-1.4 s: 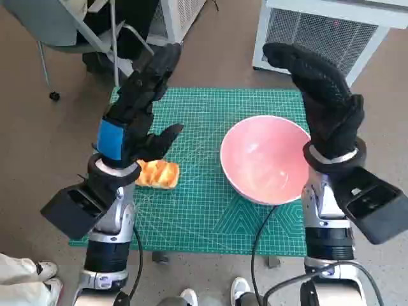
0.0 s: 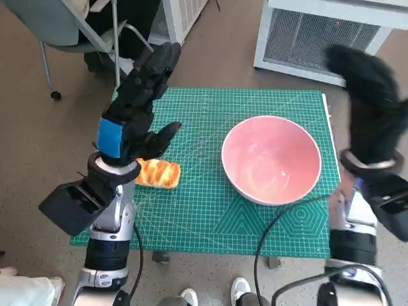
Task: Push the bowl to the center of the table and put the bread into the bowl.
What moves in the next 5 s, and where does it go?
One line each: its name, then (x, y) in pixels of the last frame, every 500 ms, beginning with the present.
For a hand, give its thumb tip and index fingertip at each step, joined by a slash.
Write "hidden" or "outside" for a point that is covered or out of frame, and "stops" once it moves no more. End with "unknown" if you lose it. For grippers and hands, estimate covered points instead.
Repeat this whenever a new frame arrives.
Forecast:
pink bowl: (270, 160) (270, 160) (270, 160) (269, 159) (260, 156) (245, 152) (238, 150) stops
left robot hand: (180, 124)/(177, 45) (178, 123)/(175, 44) (176, 122)/(173, 43) (173, 122)/(171, 44) (170, 125)/(167, 47) (164, 127)/(160, 51) (153, 135)/(153, 66) (140, 153)/(150, 95) (135, 174)/(154, 126) (143, 186)/(165, 149) (151, 187)/(174, 157)
right robot hand: (407, 102)/(328, 51) (393, 112)/(335, 76) (380, 122)/(341, 102) (361, 125)/(335, 116) (340, 119)/(314, 111) (328, 109)/(301, 101) (328, 94)/(296, 84) (342, 73)/(300, 53) (359, 74)/(285, 36) (376, 111)/(276, 50) (378, 124)/(276, 56)

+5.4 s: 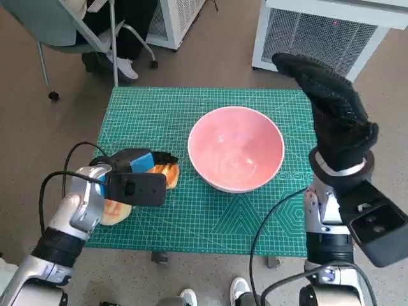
long striped bread: (154, 173) (149, 170) (166, 116) (204, 95) (229, 129) (227, 159) (238, 159) (243, 157) (246, 156) stops
left robot hand: (155, 187)/(177, 160) (150, 180)/(170, 156) (169, 133)/(191, 101) (204, 114)/(230, 79) (222, 137)/(259, 110) (222, 149)/(263, 109) (171, 156)/(210, 97) (145, 179)/(179, 120) (128, 206)/(157, 153) (110, 233)/(135, 185) (119, 221)/(138, 190)
right robot hand: (375, 126)/(274, 57) (374, 126)/(273, 61) (378, 128)/(275, 62) (382, 130)/(278, 62) (390, 135)/(284, 62) (391, 137)/(286, 63) (391, 140)/(287, 66) (389, 138)/(284, 67) (385, 134)/(280, 67) (381, 131)/(276, 68) (384, 130)/(276, 67)

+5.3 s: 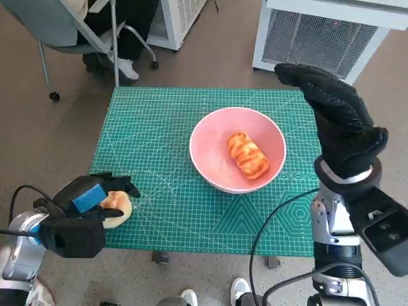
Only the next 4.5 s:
round bread bun: (113, 208) (109, 166) (145, 112) (181, 115) (217, 118) (221, 149) (222, 152) stops
left robot hand: (122, 213)/(138, 194) (118, 171)/(130, 154) (155, 120)/(170, 106) (190, 125)/(207, 112) (224, 129)/(244, 119) (231, 130)/(252, 88) (224, 100)/(227, 22) (207, 81)/(182, 3) (202, 88)/(183, 4) (198, 94)/(184, 6)
right robot hand: (385, 131)/(277, 67) (386, 132)/(278, 68) (386, 129)/(279, 66) (386, 130)/(279, 65) (387, 131)/(280, 65) (398, 120)/(298, 52) (407, 94)/(314, 24) (407, 74)/(309, 6) (403, 67)/(302, 5) (399, 60)/(295, 5)

